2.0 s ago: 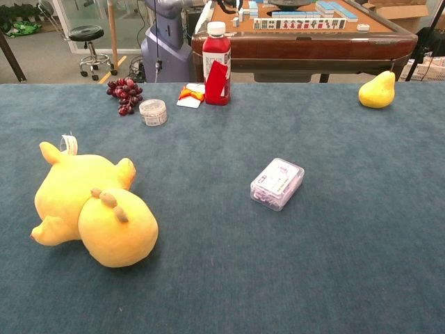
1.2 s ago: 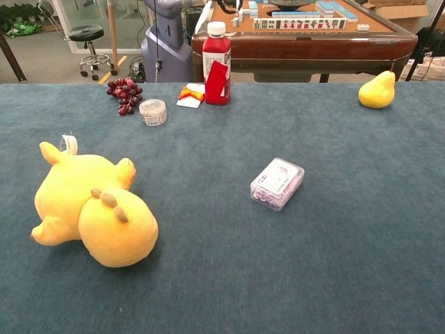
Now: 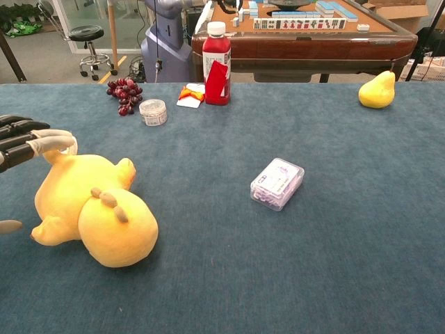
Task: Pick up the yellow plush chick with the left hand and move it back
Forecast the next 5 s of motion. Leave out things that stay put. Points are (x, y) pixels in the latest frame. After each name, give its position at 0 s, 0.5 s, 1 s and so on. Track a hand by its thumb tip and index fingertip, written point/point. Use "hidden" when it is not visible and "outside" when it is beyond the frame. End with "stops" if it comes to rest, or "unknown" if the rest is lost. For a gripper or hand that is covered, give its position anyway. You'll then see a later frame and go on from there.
yellow plush chick: (95, 207) (102, 205) (123, 191) (142, 181) (162, 175) (184, 164) (198, 159) (199, 158) stops
left robot hand: (21, 225)/(74, 141) (51, 228)/(111, 140) (82, 191)/(140, 102) (117, 159)/(175, 73) (165, 136)/(221, 50) (199, 131)/(256, 43) (198, 126)/(252, 35) (166, 173)/(226, 85) (192, 205)/(251, 116) (220, 205)/(273, 119) (225, 193)/(272, 111)

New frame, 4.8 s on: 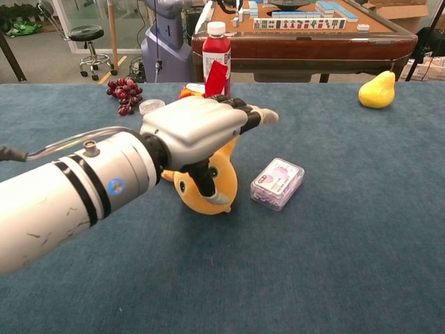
yellow plush chick: (200, 158) (197, 151) (192, 141) (190, 133) (196, 131) (197, 134) (196, 136) (196, 136) (196, 136) (200, 136) (206, 134)
left robot hand: (228, 200)/(277, 118) (220, 182)/(263, 102) (210, 164)/(247, 85) (209, 148)/(244, 70) (225, 143)/(260, 66) (240, 142)/(276, 67) (220, 141)/(261, 63) (184, 144)/(232, 63) (178, 157)/(226, 84) (199, 164)/(249, 96) (214, 163)/(264, 93)

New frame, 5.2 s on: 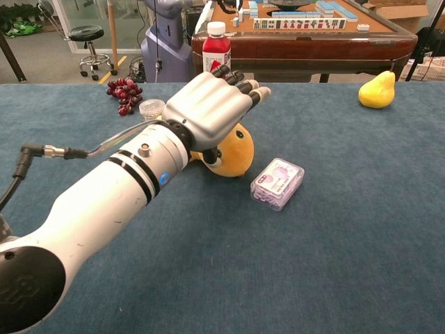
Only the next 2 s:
yellow plush chick: (208, 133) (199, 135) stops
left robot hand: (220, 162)/(270, 92) (189, 157)/(234, 79) (129, 155)/(170, 70) (37, 173)/(70, 87) outside

